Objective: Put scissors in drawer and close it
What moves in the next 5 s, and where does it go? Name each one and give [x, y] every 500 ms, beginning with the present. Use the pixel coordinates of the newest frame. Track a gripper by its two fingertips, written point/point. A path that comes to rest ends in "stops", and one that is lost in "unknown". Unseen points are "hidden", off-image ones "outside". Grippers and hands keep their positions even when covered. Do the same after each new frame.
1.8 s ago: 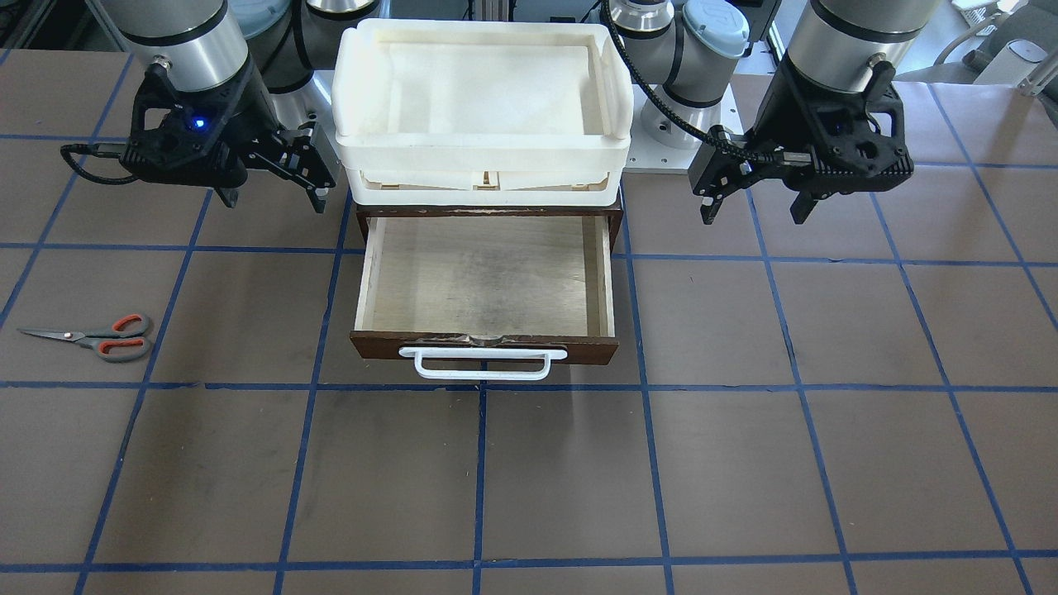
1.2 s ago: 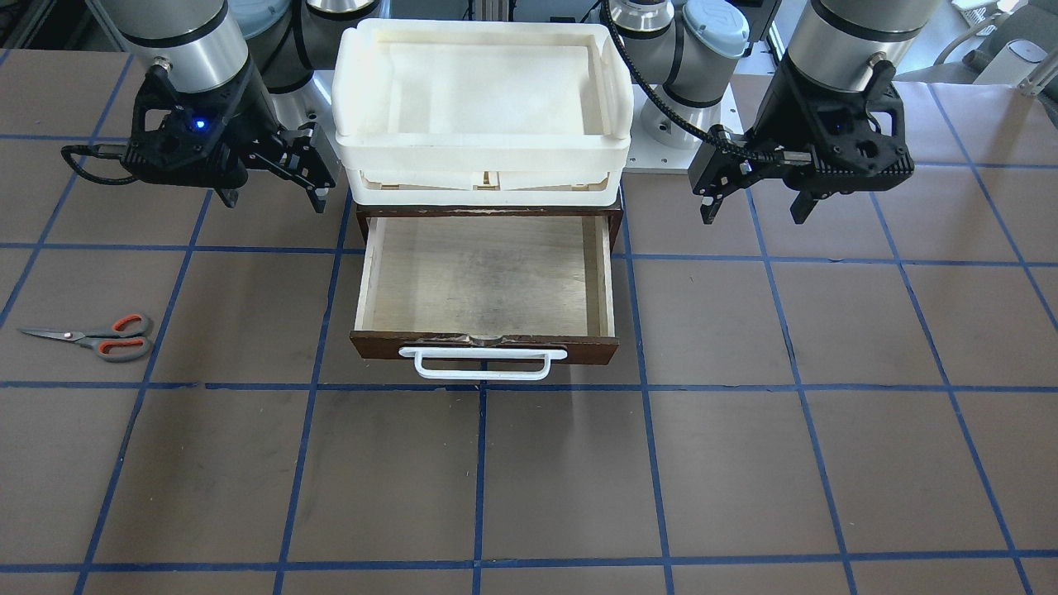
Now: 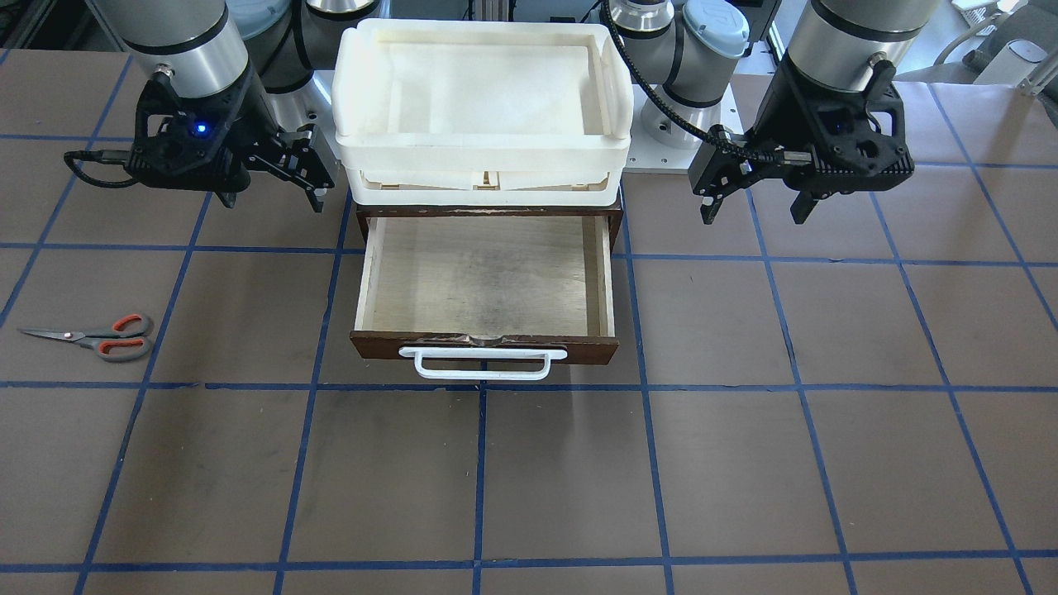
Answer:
robot's right gripper: [335, 206]/[259, 202] [334, 205]/[259, 203] [322, 207]/[248, 211] [273, 210]/[206, 230] [213, 218]/[160, 256] [181, 221]/[143, 265] [163, 250]/[134, 294] [139, 284]/[119, 327] [136, 297]/[122, 333] [141, 298]/[130, 330] [139, 304]/[132, 325]

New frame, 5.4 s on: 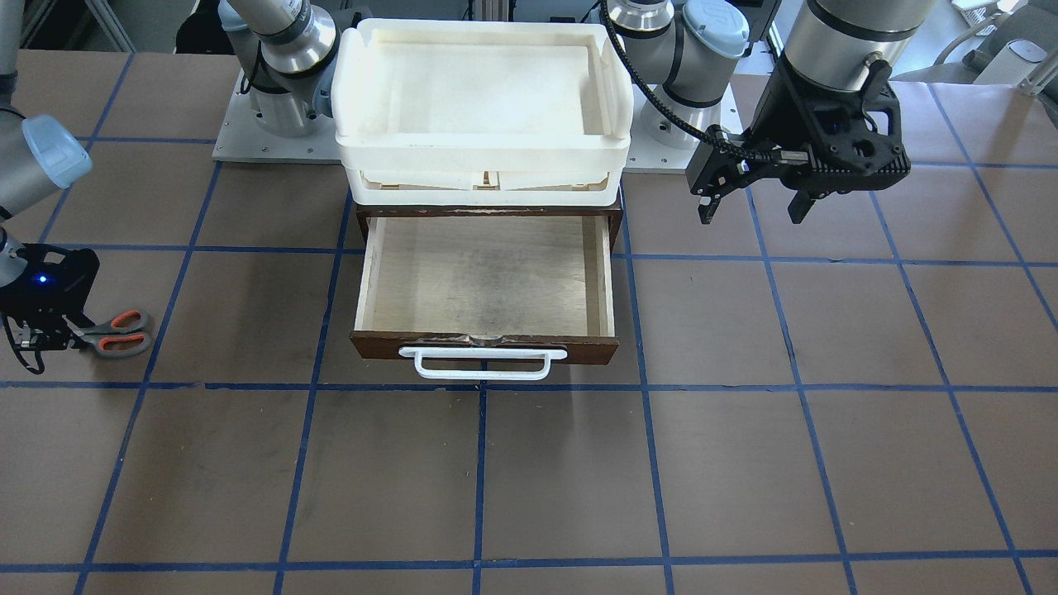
scissors with orange-grey handles: [91, 334] [106, 324] [120, 314] [135, 304] [251, 294] [370, 285] [488, 275] [497, 271] [498, 276] [498, 282] [498, 288]
robot's right gripper: [136, 308]/[132, 323] [123, 314]/[118, 330] [107, 318]/[103, 336] [155, 296]/[152, 317] [289, 274]/[288, 295] [427, 262]/[425, 281] [499, 256]/[499, 274] [509, 251]/[509, 269] [509, 250]/[509, 268] [509, 230]/[509, 285] [503, 232]/[501, 289]

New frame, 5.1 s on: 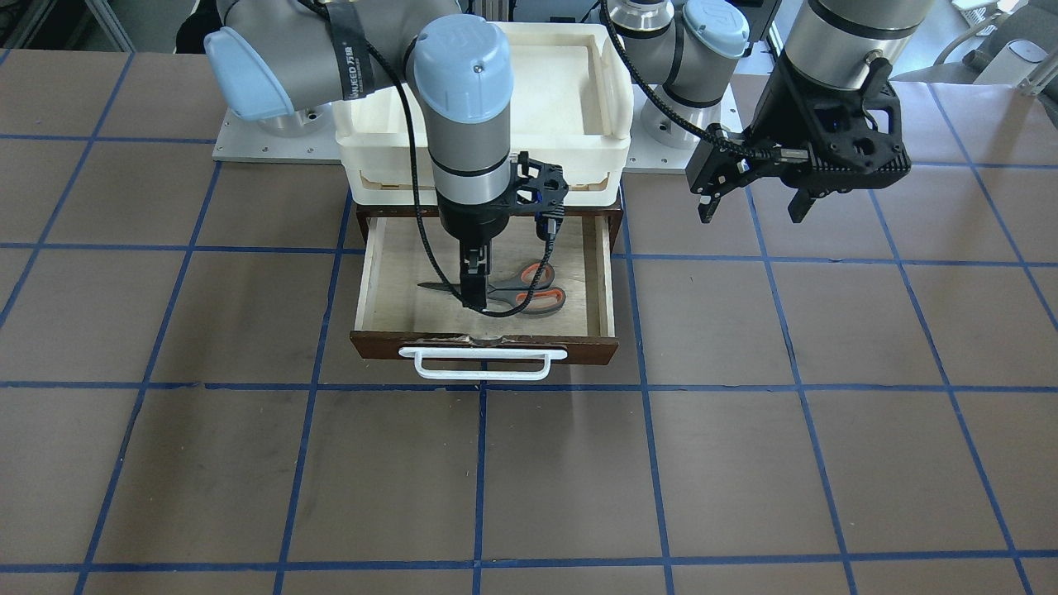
robot's right gripper: [499, 233]/[496, 290] [415, 248]/[389, 307] [334, 212]/[273, 259] [333, 186]/[255, 200] [336, 202]/[258, 202] [340, 235]/[260, 237] [333, 217]/[252, 218] [330, 226]/[247, 227] stops

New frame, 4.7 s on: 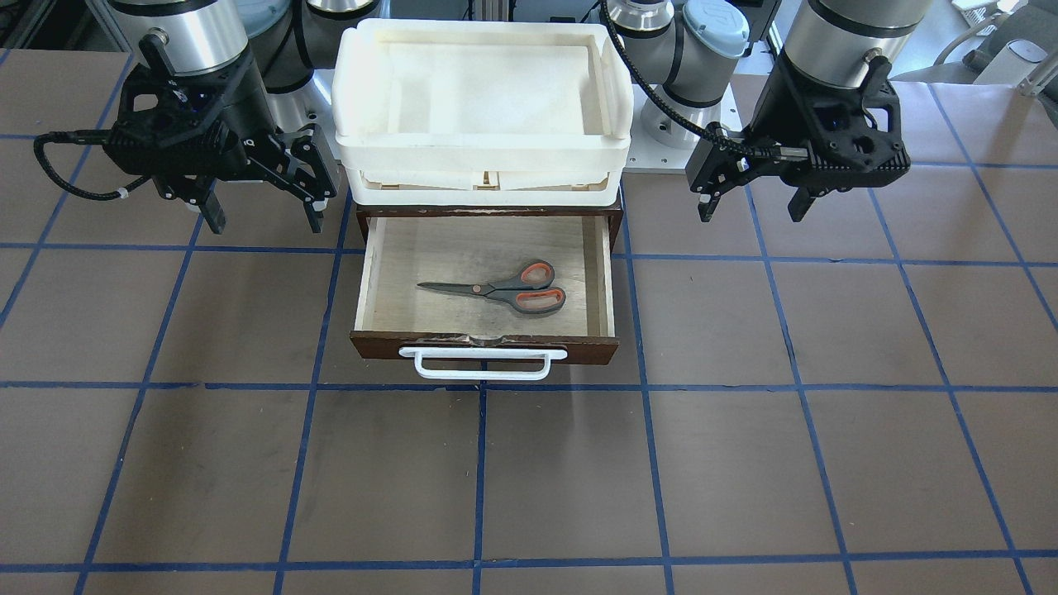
robot's left gripper: [795, 205]/[710, 209] [795, 205]/[710, 209] [794, 206]/[709, 210] [792, 224]/[708, 227] [767, 329]/[681, 330] [696, 412]/[617, 411] [614, 422]/[543, 416] [583, 408]/[518, 401] [582, 386]/[519, 379] [584, 371]/[520, 363] [585, 360]/[522, 353]

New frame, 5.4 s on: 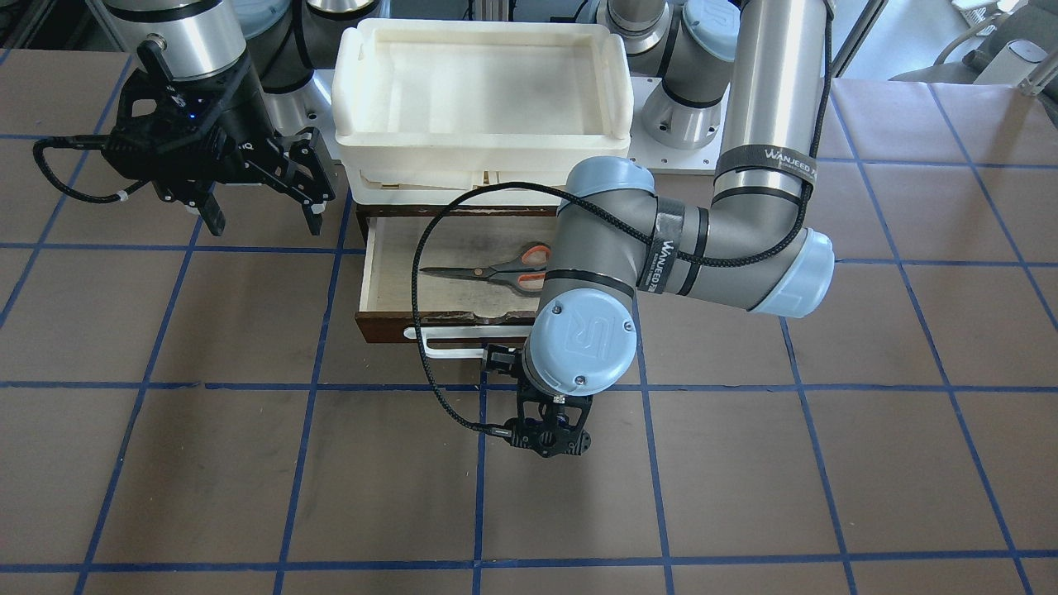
wooden drawer with white handle: [486, 273] [486, 265] [486, 256] [487, 245] [487, 234] [488, 225] [488, 222] stops
robot's left gripper: [586, 352]/[522, 345] [587, 342]/[523, 335] [589, 331]/[525, 323] [593, 312]/[530, 305] [596, 290]/[533, 282] [599, 265]/[537, 258] [603, 249]/[541, 242] [602, 249]/[540, 244] [637, 270]/[570, 267] [744, 276]/[665, 278] [777, 211]/[689, 214]

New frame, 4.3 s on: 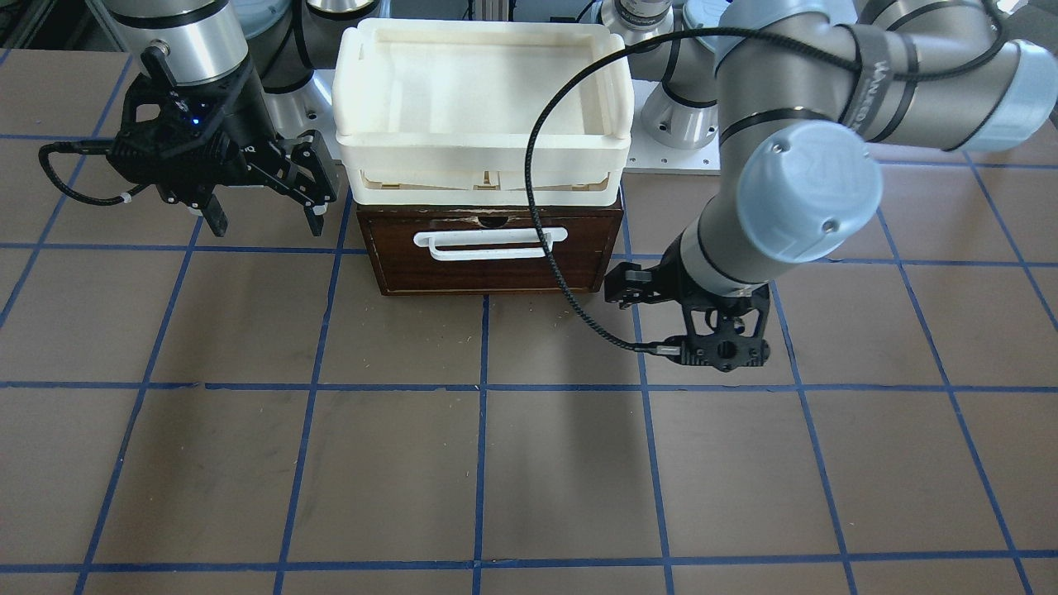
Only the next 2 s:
robot's left gripper: [694, 284]/[622, 285] [769, 243]/[684, 245] [772, 202]/[685, 204] [761, 188]/[676, 188] [761, 182]/[676, 183]

